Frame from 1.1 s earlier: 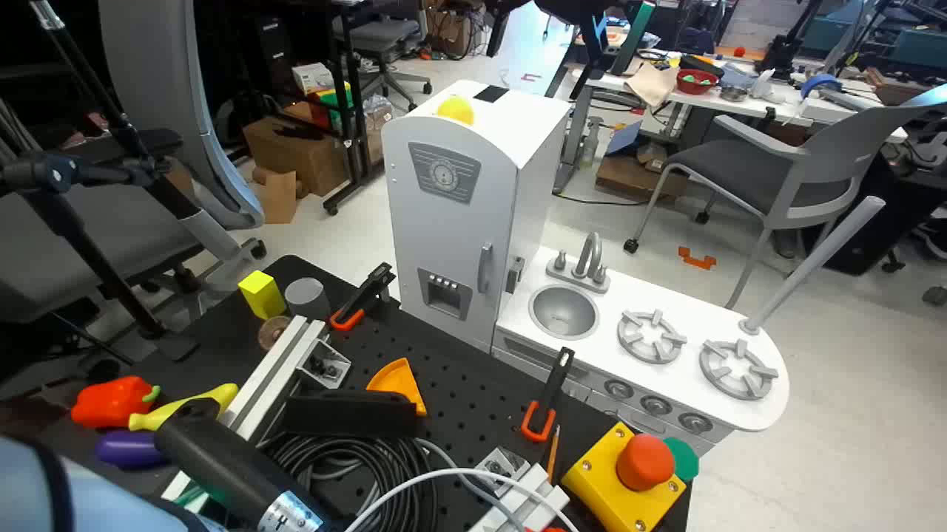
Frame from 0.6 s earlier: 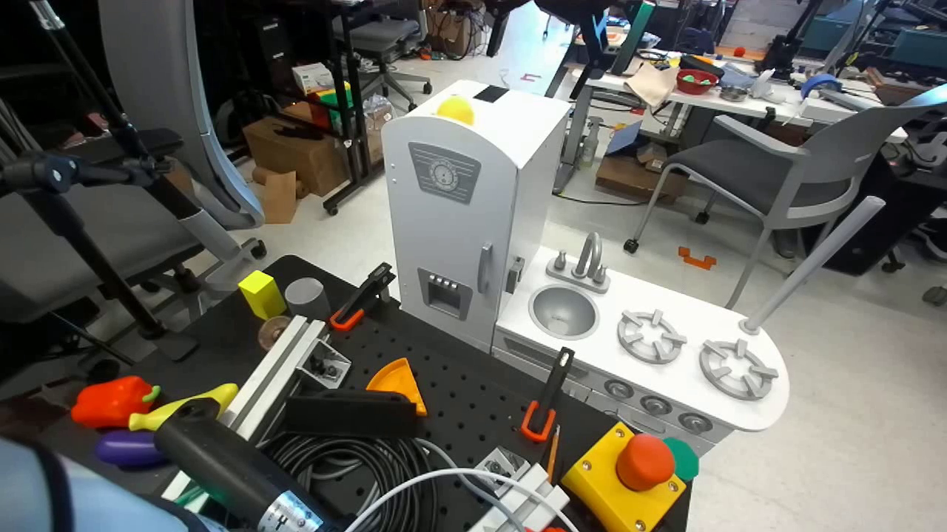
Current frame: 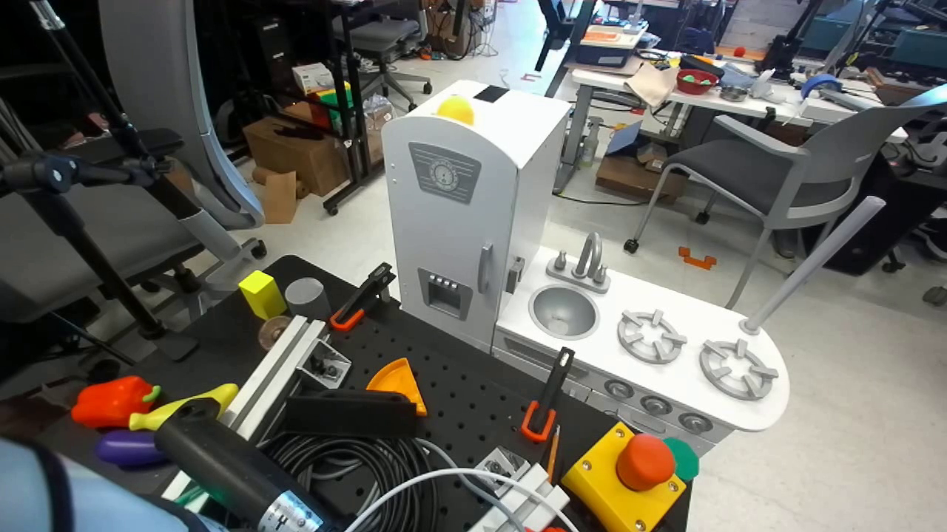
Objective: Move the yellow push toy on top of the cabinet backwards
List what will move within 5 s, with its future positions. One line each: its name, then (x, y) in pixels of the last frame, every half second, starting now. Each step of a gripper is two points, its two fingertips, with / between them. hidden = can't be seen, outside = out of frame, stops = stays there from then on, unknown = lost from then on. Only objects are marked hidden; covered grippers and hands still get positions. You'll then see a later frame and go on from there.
yellow round plush toy: (456, 114) (456, 114) (456, 114) (456, 114) (456, 114) (457, 114) (465, 109) (495, 80) (525, 61) (539, 71) (537, 91)
gripper: (536, 66)/(464, 36) (522, 41)/(458, 17) (509, 57)/(453, 40) (493, 85)/(443, 69) (484, 116)/(437, 99) (482, 132)/(439, 115) (474, 129)/(454, 122) (505, 88)/(494, 86) (536, 71)/(524, 68) (548, 83)/(537, 80) (545, 107)/(535, 103)

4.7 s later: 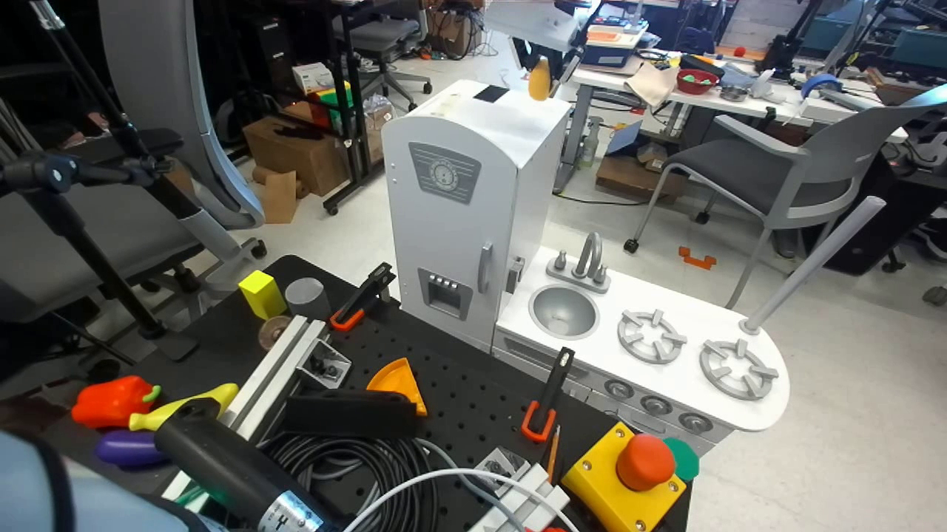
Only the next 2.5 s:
gripper: (548, 92)/(537, 89) (545, 106)/(535, 103) (549, 107)/(524, 99) (549, 104)/(511, 92) (550, 90)/(508, 81) (555, 77)/(510, 72)

